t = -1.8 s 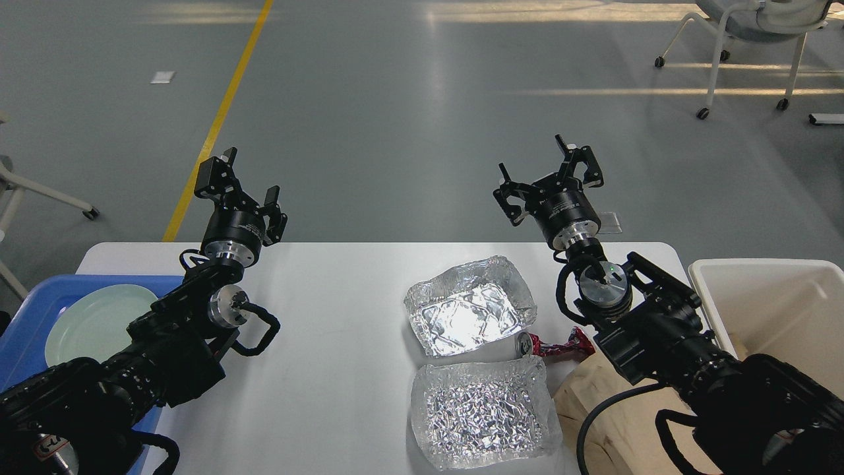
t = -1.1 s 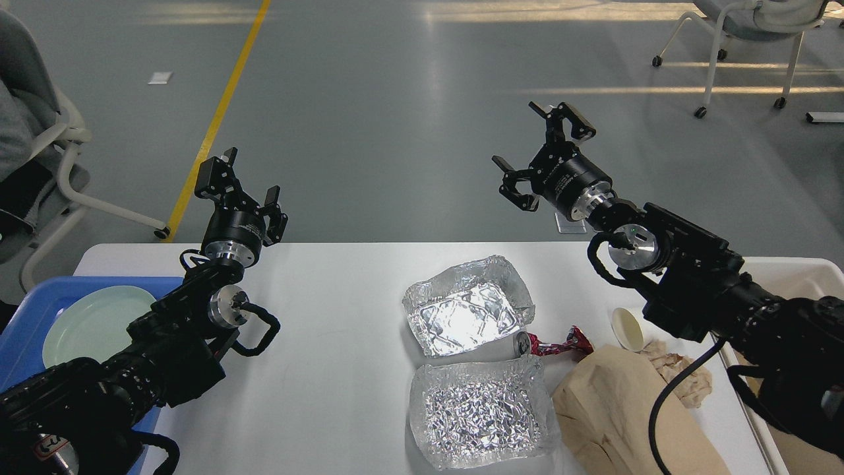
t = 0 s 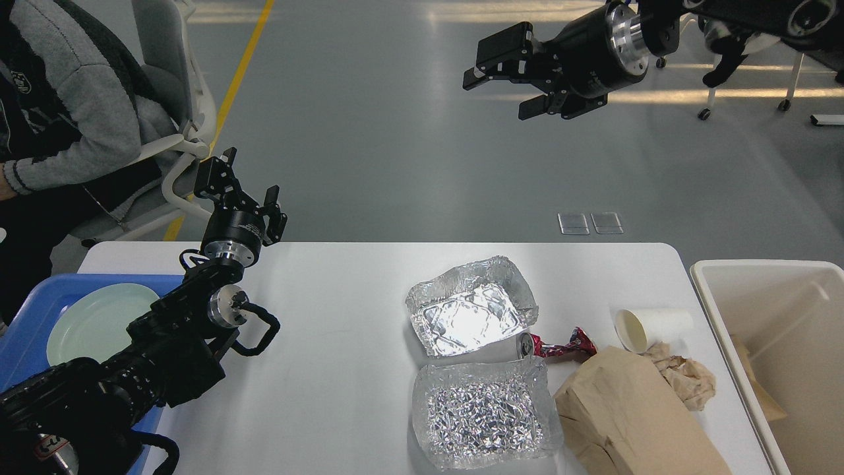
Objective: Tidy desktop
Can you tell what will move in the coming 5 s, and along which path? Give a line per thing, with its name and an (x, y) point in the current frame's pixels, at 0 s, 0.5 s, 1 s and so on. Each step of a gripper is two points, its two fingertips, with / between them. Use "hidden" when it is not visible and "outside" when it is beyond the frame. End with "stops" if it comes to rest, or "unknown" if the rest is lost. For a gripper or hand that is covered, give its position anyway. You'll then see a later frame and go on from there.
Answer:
robot's right gripper: (464, 80)/(515, 107) outside outside/(480, 3) (509, 215)/(570, 209) (550, 321)/(603, 314) (567, 325)/(621, 323) (571, 330)/(624, 331) (551, 345)/(602, 345) (544, 347)/(594, 350) (546, 396)/(595, 390) (559, 423)/(601, 403)

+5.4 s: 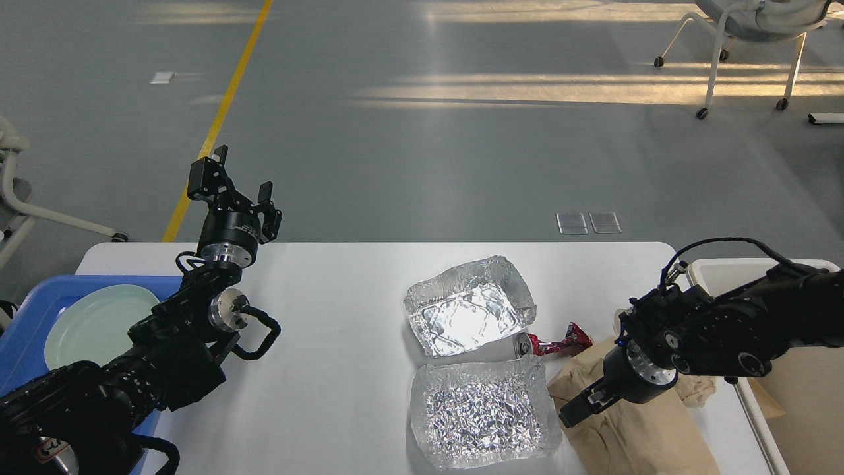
brown paper bag: (633, 417) (630, 416) (633, 416) (641, 396) (541, 266) (456, 148) (627, 212) (782, 274) (792, 309) (748, 370) (740, 372)
robot's right gripper: (564, 417)/(598, 396) (593, 408)/(593, 408) (609, 406)/(609, 406) (618, 386)/(618, 386) (529, 242)/(529, 242) (436, 83)/(436, 83) (619, 148)/(619, 148) (764, 227)/(764, 227) (784, 270)/(842, 257) (761, 251)/(823, 241) (623, 218)/(678, 219)

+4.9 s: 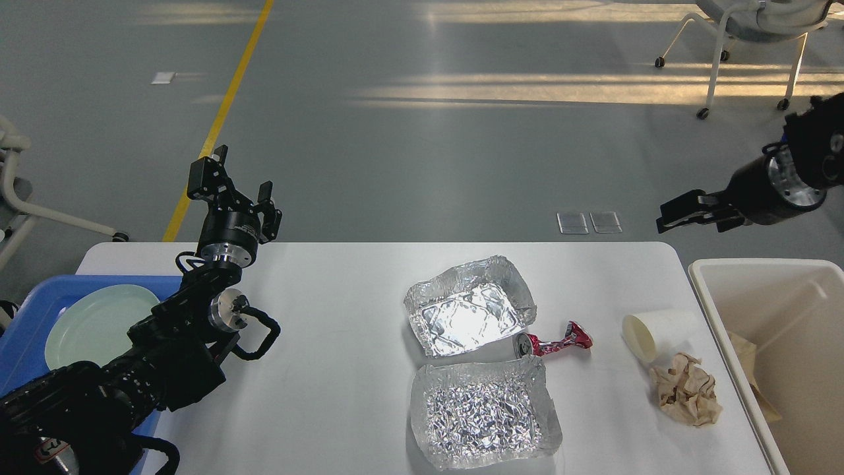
crumpled brown paper ball: (686, 389) (686, 389) (686, 389) (686, 389) (686, 389) (683, 389) (678, 385) (673, 378) (674, 264) (687, 58) (692, 112)
robot's right gripper: (643, 221)/(698, 220) (538, 168)/(600, 185) (579, 140)/(655, 157) (645, 263)/(715, 271) (684, 316)/(748, 331) (672, 375)/(724, 389) (673, 394)/(694, 399) (677, 395)/(677, 395) (675, 298)/(675, 298) (687, 18)/(687, 18) (675, 41)/(675, 41)

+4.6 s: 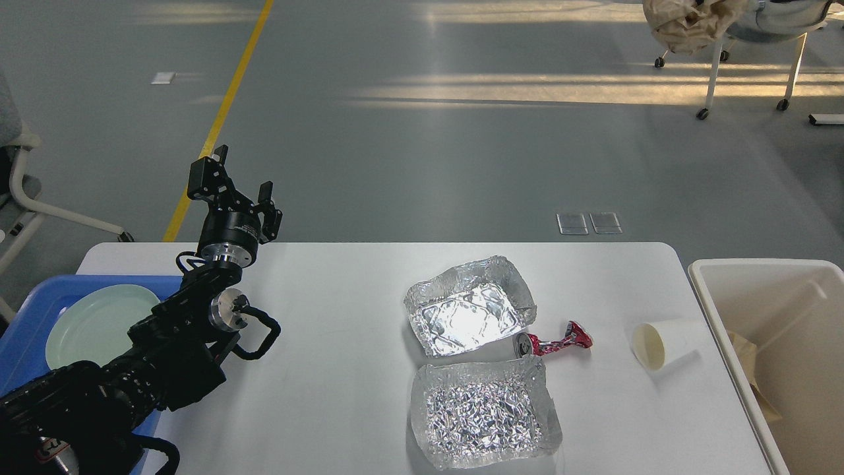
crumpled brown paper ball: (691, 8) (692, 138) (786, 237) (834, 296) hidden hidden hidden hidden hidden hidden hidden
white paper cup: (669, 342) (654, 321) (656, 328) (664, 336) (653, 321) (664, 337) (666, 339) (661, 332) (656, 327) (662, 335) (662, 335)
robot's right gripper: outside (680, 95)/(680, 95) (789, 246)/(789, 246) (841, 294)/outside (824, 294)/outside (710, 236)/(774, 246) (571, 213)/(636, 227) (561, 236)/(633, 243) (606, 251)/(663, 263) (623, 289)/(676, 281) (589, 304)/(635, 288)

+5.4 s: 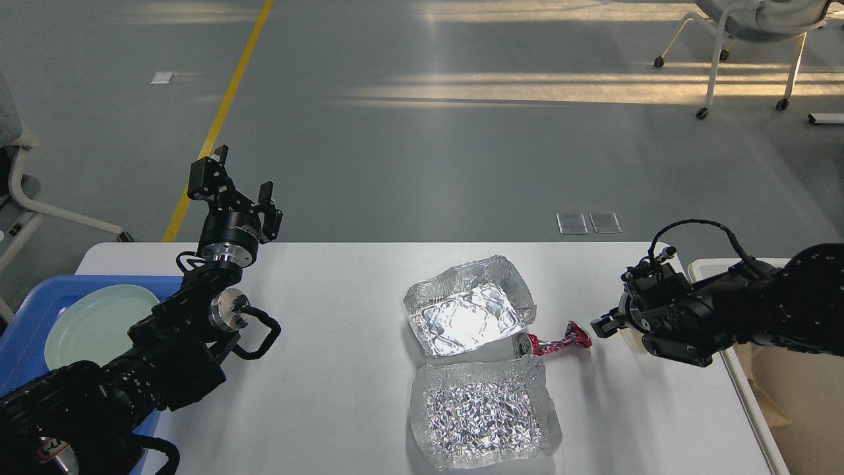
white paper cup: (659, 330) (666, 336) (687, 307) (709, 278) (686, 228) (670, 179) (720, 232) (805, 313) (813, 335) (792, 372) (783, 385)
robot's right gripper: (605, 313)/(648, 291) (633, 316)/(660, 302) (649, 305)/(649, 305) (691, 265)/(691, 265) (703, 246)/(703, 246) (609, 109)/(609, 109) (714, 210)/(714, 210) (802, 294)/(802, 294) (811, 307)/outside (787, 299)/outside (695, 254)/(759, 263)

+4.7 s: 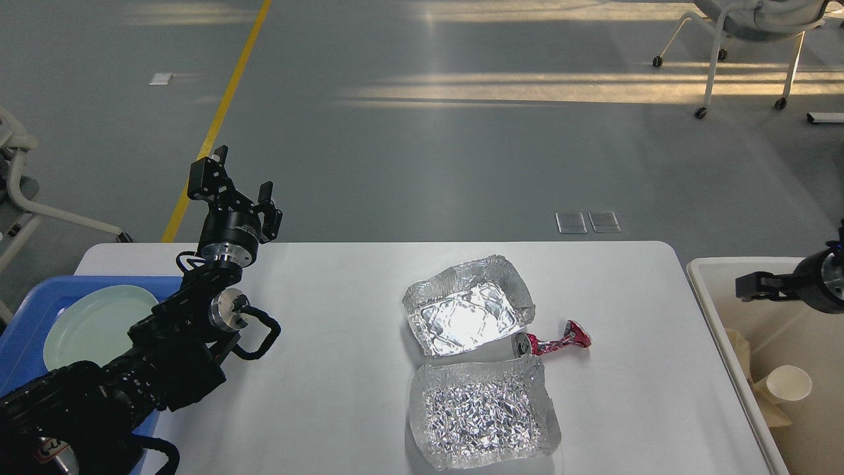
crushed red can: (555, 342) (555, 342) (555, 342) (555, 342) (555, 342) (555, 342) (555, 342) (560, 339) (581, 312) (610, 275) (628, 241)
robot's right gripper: (755, 293)/(820, 297) (669, 209)/(735, 221) (595, 93)/(665, 108) (597, 229)/(656, 226) (593, 273)/(644, 269) (584, 312)/(630, 307) (559, 323)/(598, 317) (577, 319)/(583, 319) (575, 300)/(580, 299) (621, 244)/(626, 242) (635, 204)/(641, 205)

